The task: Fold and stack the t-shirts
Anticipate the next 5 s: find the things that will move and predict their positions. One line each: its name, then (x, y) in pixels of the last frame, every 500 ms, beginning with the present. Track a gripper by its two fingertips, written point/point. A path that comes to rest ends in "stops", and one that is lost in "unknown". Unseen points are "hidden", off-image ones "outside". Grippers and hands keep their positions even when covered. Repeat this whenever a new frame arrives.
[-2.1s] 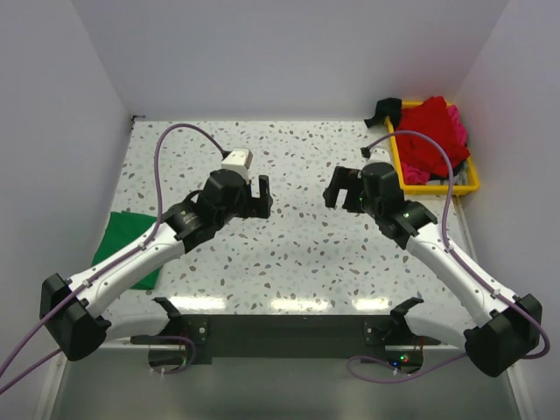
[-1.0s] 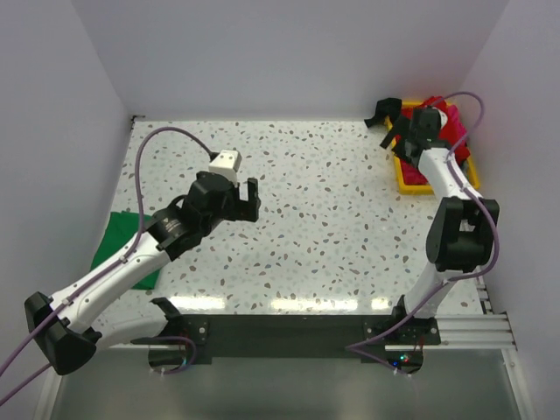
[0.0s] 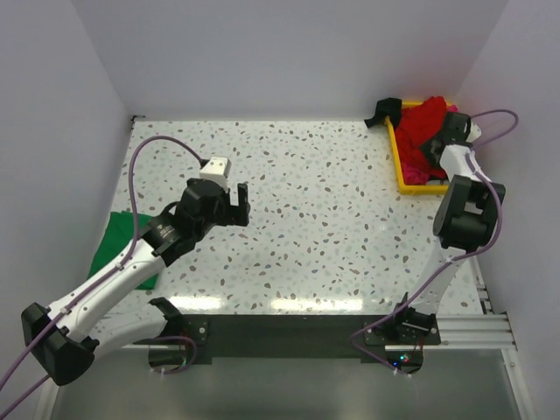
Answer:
red t-shirt: (427, 136) (427, 136) (413, 119) (380, 110) (314, 179) (294, 232) (294, 231) (279, 217) stops
robot's left gripper: (217, 202)/(249, 206) (218, 202)/(249, 206) (216, 202)/(247, 205) (217, 202)/(248, 205) (221, 208)/(251, 211) (242, 251)/(265, 252) (247, 253)/(266, 251) (232, 216)/(247, 204) (241, 225)/(262, 219) (254, 257)/(274, 259) (265, 265)/(282, 269)
robot's right gripper: (424, 152)/(429, 159) (438, 135)/(438, 135) (438, 82)/(438, 82) (391, 21)/(392, 21) (351, 48)/(353, 49) (345, 160)/(357, 167) (330, 184)/(343, 189) (312, 182)/(326, 186) (306, 175)/(322, 175) (312, 185)/(319, 184) (317, 185)/(318, 185)

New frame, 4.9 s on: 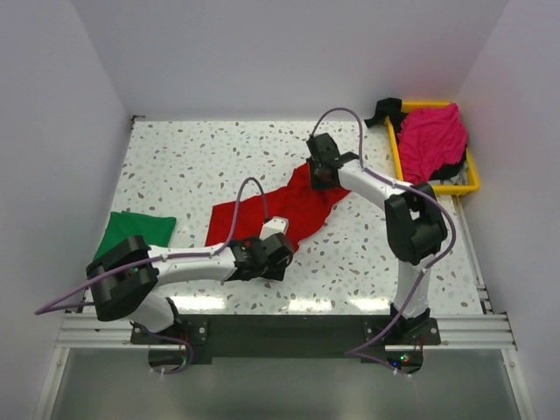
red t-shirt: (278, 216) (278, 216) (275, 215) (271, 217) (271, 217) (271, 217) (274, 217) (281, 218) (288, 219) stops
robot's left gripper: (263, 264)/(281, 269) (263, 265)/(265, 266) (248, 262)/(248, 262) (239, 265)/(239, 265) (241, 265)/(241, 265) (242, 265)/(242, 265) (243, 263)/(243, 263) (244, 245)/(244, 245) (227, 232)/(227, 232) stops
robot's right gripper: (317, 187)/(318, 186) (321, 181)/(321, 181) (321, 183)/(326, 183) (304, 184)/(312, 183) (304, 190)/(311, 188) (307, 189)/(312, 188) (316, 187)/(316, 187) (351, 220)/(351, 220) (344, 243)/(354, 247) (313, 210)/(327, 212) (316, 217)/(321, 217)

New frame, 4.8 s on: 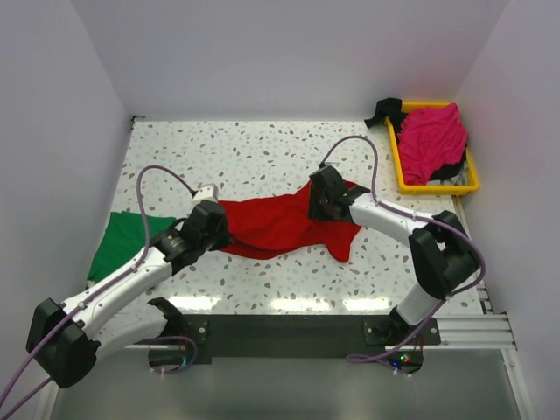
red t-shirt: (291, 220) (293, 223) (294, 226) (294, 226) (294, 226) (292, 227) (287, 233) (283, 240) stops
robot's left gripper: (229, 235)/(230, 235) (227, 235)/(228, 235) (216, 228)/(216, 228) (214, 227)/(214, 227) (215, 227)/(215, 227) (207, 224)/(207, 224) (174, 211)/(174, 211) (175, 213)/(175, 213) stops
robot's right gripper: (311, 214)/(323, 215) (333, 215)/(333, 215) (353, 230)/(356, 230) (341, 231)/(354, 232) (330, 226)/(343, 227) (354, 237)/(354, 237) (362, 264)/(362, 264) (351, 281)/(363, 285) (339, 270)/(350, 276) (340, 274)/(350, 281) (344, 272)/(344, 272)

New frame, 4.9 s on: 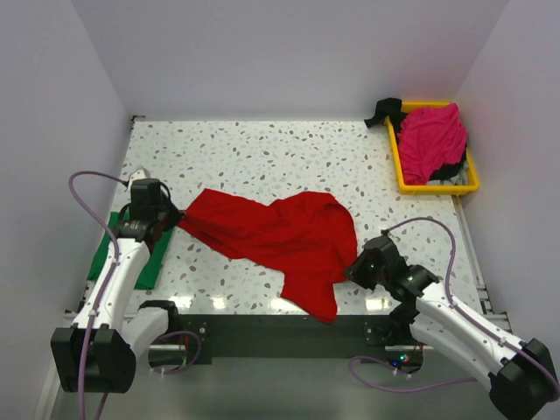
red t-shirt: (283, 242) (275, 223) (271, 206) (272, 189) (270, 160) (276, 166) (282, 174) (288, 182) stops
robot's left gripper: (179, 213)/(179, 213) (175, 197)/(175, 197) (157, 138)/(157, 138) (141, 108)/(141, 108) (179, 73)/(179, 73) (163, 75)/(163, 75) (201, 216)/(201, 216) (190, 221)/(194, 217) (184, 234)/(192, 225) (184, 239)/(192, 230) (184, 239)/(190, 233)
robot's right gripper: (343, 273)/(345, 274) (357, 212)/(357, 212) (381, 151)/(381, 151) (392, 113)/(392, 113) (349, 61)/(349, 61) (380, 56)/(380, 56) (354, 193)/(356, 196) (358, 208)/(368, 217) (356, 230)/(367, 239) (356, 243)/(367, 251) (357, 245)/(368, 253)

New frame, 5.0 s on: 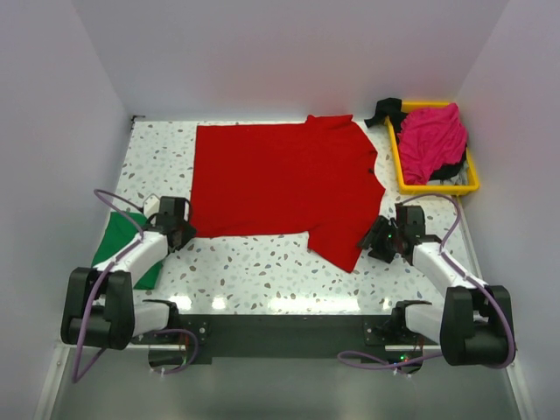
red t-shirt: (289, 183) (289, 183) (289, 183) (289, 183) (290, 187) (288, 196) (285, 193) (285, 185) (285, 180) stops
robot's left gripper: (184, 239)/(190, 233) (188, 235)/(188, 235) (187, 234)/(187, 234) (186, 233)/(186, 233) (180, 233)/(180, 233) (169, 236)/(169, 236) (182, 225)/(182, 225) (191, 194)/(191, 194) (186, 195)/(186, 195) (183, 194)/(183, 194) (182, 190)/(182, 190)
robot's right gripper: (357, 245)/(368, 253) (355, 244)/(365, 250) (350, 244)/(359, 249) (355, 251)/(355, 251) (357, 254)/(357, 254) (359, 262)/(359, 262) (352, 244)/(352, 244) (341, 205)/(341, 205) (351, 192)/(351, 192) (354, 191)/(354, 191) (357, 194)/(357, 194)

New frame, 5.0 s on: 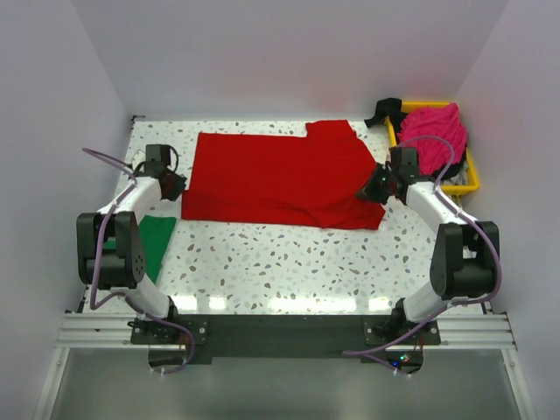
robot's left gripper: (182, 190)/(182, 190) (183, 186)/(183, 186) (185, 184)/(185, 184) (186, 183)/(186, 183) (187, 182)/(187, 181) (180, 181)/(187, 172) (195, 212)/(197, 210) (193, 217)/(195, 215) (193, 204)/(195, 202) (189, 211)/(190, 209) (194, 204)/(195, 202)
robot's right gripper: (357, 195)/(357, 195) (358, 195)/(358, 195) (358, 190)/(358, 190) (357, 188)/(357, 188) (357, 188)/(357, 188) (353, 184)/(360, 190) (351, 201)/(359, 206) (353, 208)/(361, 213) (353, 214)/(361, 219) (353, 216)/(361, 221) (355, 209)/(364, 214)

